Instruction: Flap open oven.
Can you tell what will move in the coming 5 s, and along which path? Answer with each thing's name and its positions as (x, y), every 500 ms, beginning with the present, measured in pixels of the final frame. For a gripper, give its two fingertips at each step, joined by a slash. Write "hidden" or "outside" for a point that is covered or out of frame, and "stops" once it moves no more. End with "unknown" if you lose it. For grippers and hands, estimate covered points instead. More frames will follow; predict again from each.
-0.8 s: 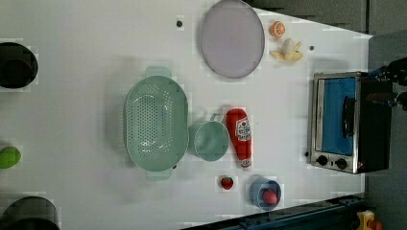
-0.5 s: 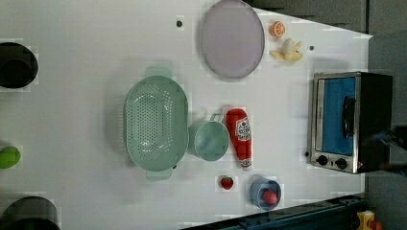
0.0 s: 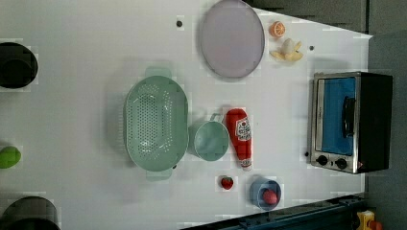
blue oven door with black handle: (336, 117) (336, 117) (336, 117) (336, 117) (336, 117) (336, 117) (336, 117) (336, 117) (335, 117) (325, 116) (312, 116)
robot gripper: outside outside (380, 138)/(382, 142) (376, 131)/(378, 135) (368, 123)/(369, 126) (356, 118)/(358, 121) (351, 118)/(352, 121) (349, 118)/(350, 121) (343, 117)/(344, 120) (325, 115)/(326, 118) (301, 114)/(302, 117)

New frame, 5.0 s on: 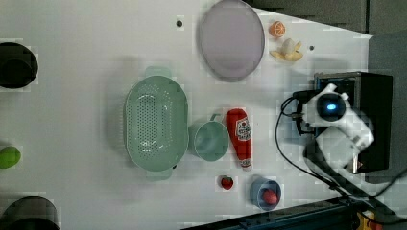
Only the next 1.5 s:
blue oven door with black handle: (313, 116) (305, 115) stops
robot gripper: (301, 114)/(303, 118) (291, 114)/(292, 117) (287, 114)/(289, 117) (289, 110)/(292, 113)

